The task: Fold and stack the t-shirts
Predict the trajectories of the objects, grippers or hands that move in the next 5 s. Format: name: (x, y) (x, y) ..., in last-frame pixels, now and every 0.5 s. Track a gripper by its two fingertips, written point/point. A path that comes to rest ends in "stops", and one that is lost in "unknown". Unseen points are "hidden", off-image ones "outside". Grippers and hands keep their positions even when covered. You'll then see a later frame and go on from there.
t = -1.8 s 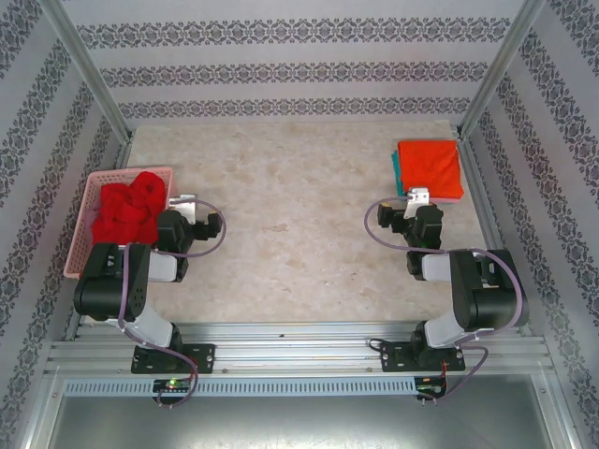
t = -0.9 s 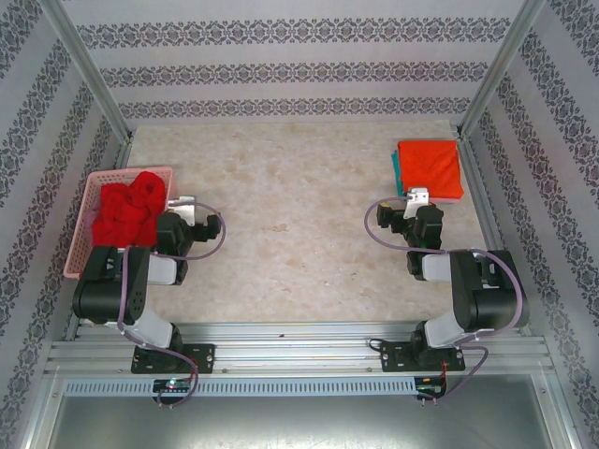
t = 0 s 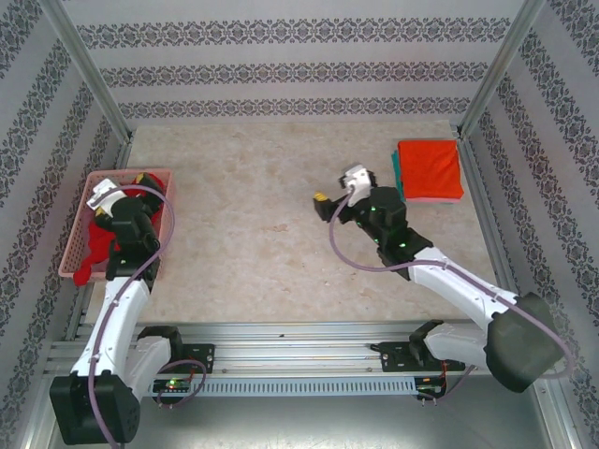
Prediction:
red t-shirt: (119, 223) (122, 217) (128, 214) (110, 205) (180, 127) (251, 170) (264, 187) stops
robot's left gripper: (108, 203)/(138, 179) (105, 236)/(126, 208) (124, 231)/(126, 228) (96, 192)/(96, 192) (152, 104)/(153, 104) (200, 170)/(233, 159) (186, 227)/(216, 213) (199, 228)/(227, 212) (201, 227)/(227, 209) (198, 227)/(222, 207) (202, 230)/(222, 211)
robot's right gripper: (318, 192)/(350, 175) (261, 216)/(286, 191) (260, 217)/(284, 193) (256, 218)/(280, 195) (254, 216)/(278, 194) (265, 213)/(292, 193) (288, 196)/(312, 194) (309, 193)/(309, 193) (275, 185)/(296, 181) (250, 180)/(259, 177) (267, 168)/(267, 168)

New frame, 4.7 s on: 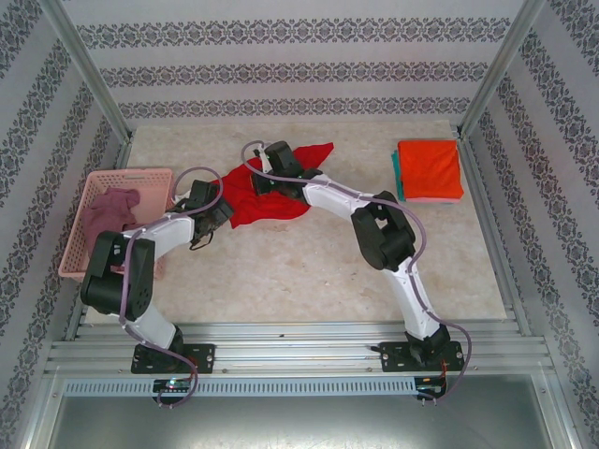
red t-shirt: (264, 187) (264, 189) (265, 190) (261, 179) (287, 165) (286, 170) (274, 179) (276, 185) (278, 190) stops
robot's left gripper: (199, 230)/(223, 211) (206, 223)/(221, 207) (217, 209)/(223, 202) (208, 173)/(208, 172) (165, 110)/(166, 110) (167, 112)/(167, 112) (158, 88)/(158, 88) (175, 232)/(199, 210) (169, 239)/(195, 217) (171, 237)/(197, 215) (175, 241)/(200, 219)
robot's right gripper: (256, 179)/(256, 179) (272, 164)/(272, 164) (282, 174)/(282, 174) (318, 138)/(318, 138) (400, 100)/(400, 100) (383, 115)/(383, 115) (368, 79)/(368, 79) (344, 214)/(367, 209) (318, 193)/(337, 189) (277, 189)/(289, 185) (276, 192)/(278, 191)

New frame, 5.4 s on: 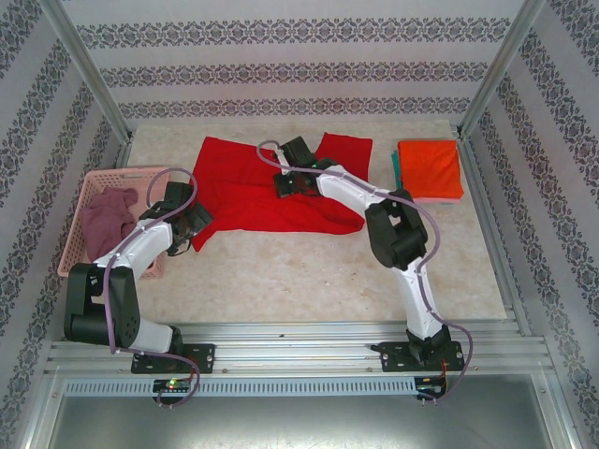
red t-shirt: (278, 190) (280, 187) (284, 188) (285, 188) (285, 188) (285, 188) (285, 188) (285, 188) (285, 188) (291, 192) (294, 196)
robot's left gripper: (176, 241)/(201, 219) (175, 239)/(200, 217) (195, 242)/(214, 222) (209, 221)/(221, 208) (208, 223)/(208, 223) (196, 219)/(196, 219) (196, 228)/(202, 220) (196, 232)/(205, 221) (197, 231)/(205, 220) (197, 231)/(206, 219) (197, 233)/(212, 214)
robot's right gripper: (281, 185)/(281, 185) (289, 178)/(289, 178) (300, 200)/(322, 195) (314, 202)/(336, 201) (343, 196)/(363, 199) (312, 203)/(325, 201) (323, 211)/(323, 211) (309, 201)/(324, 199) (314, 204)/(314, 204) (320, 234)/(320, 234) (309, 247)/(329, 242)

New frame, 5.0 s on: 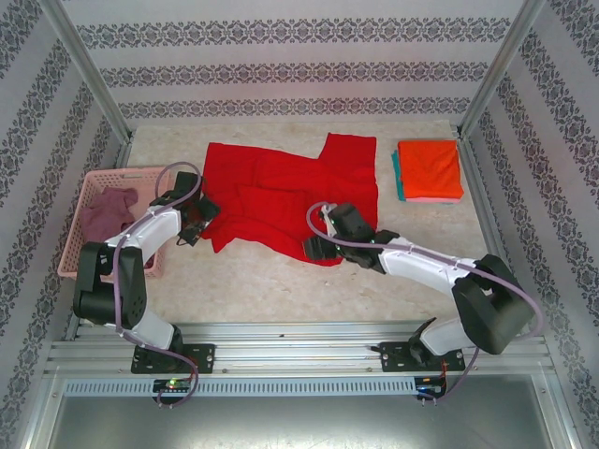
red t-shirt: (294, 196) (294, 196) (294, 196) (301, 201) (303, 202) (303, 202) (303, 202) (302, 205) (301, 208) stops
robot's left gripper: (197, 233)/(212, 214) (201, 235)/(219, 214) (208, 237)/(223, 220) (209, 237)/(223, 219) (221, 223)/(235, 210) (216, 225)/(216, 225) (213, 229)/(213, 229) (207, 230)/(207, 230) (201, 233)/(201, 233) (193, 247)/(204, 230) (220, 228)/(233, 216)
robot's right gripper: (308, 246)/(328, 241) (283, 194)/(300, 189) (296, 197)/(296, 197) (313, 215)/(315, 214) (306, 217)/(324, 213) (256, 233)/(272, 222) (228, 238)/(234, 231) (248, 231)/(248, 231) (333, 216)/(333, 216) (365, 236)/(365, 236) (360, 244)/(360, 244)

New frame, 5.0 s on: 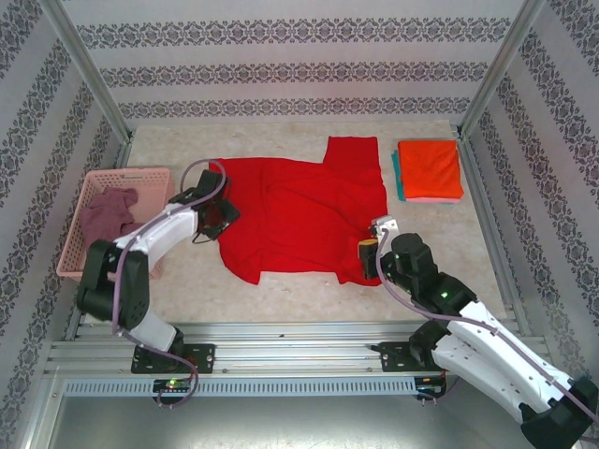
red t-shirt: (299, 212) (297, 208) (288, 195) (276, 181) (274, 181) (273, 181) (275, 183) (280, 193) (285, 201) stops
robot's left gripper: (220, 228)/(232, 217) (236, 207)/(241, 202) (222, 184)/(227, 178) (203, 185)/(217, 171) (212, 243)/(224, 228) (224, 242)/(230, 232) (221, 231)/(222, 231) (202, 235)/(202, 235) (195, 239)/(195, 239) (187, 241)/(204, 218) (209, 237)/(232, 217)
robot's right gripper: (360, 244)/(360, 244) (358, 248)/(358, 248) (334, 224)/(334, 224) (318, 196)/(318, 196) (313, 203)/(313, 203) (314, 204)/(314, 204) (321, 210)/(321, 210) (343, 237)/(343, 237) (329, 265)/(344, 257) (360, 222)/(373, 229) (352, 212)/(359, 216)

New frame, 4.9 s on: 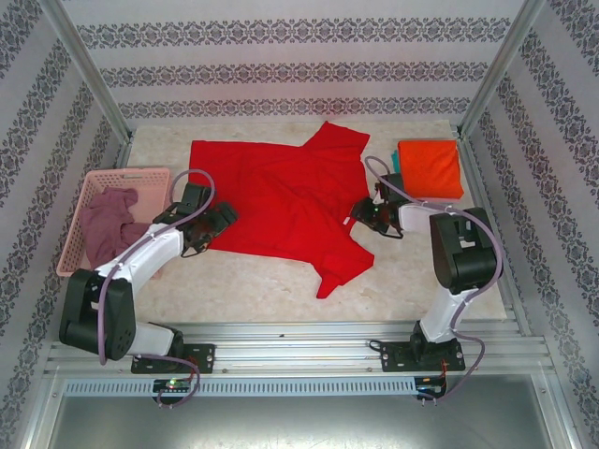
robot's left gripper: (207, 237)/(231, 217) (214, 243)/(236, 223) (210, 241)/(230, 221) (208, 235)/(226, 214) (207, 238)/(226, 217) (209, 224)/(228, 203) (211, 224)/(231, 204) (214, 223)/(234, 204) (213, 229)/(232, 209) (214, 240)/(232, 219) (207, 248)/(227, 224)
robot's right gripper: (353, 214)/(361, 218) (347, 206)/(347, 206) (368, 187)/(368, 187) (368, 167)/(381, 172) (338, 231)/(347, 232) (332, 273)/(336, 273) (336, 268)/(353, 271) (360, 205)/(374, 212) (360, 184)/(373, 192) (357, 172)/(369, 179) (353, 161)/(365, 169)

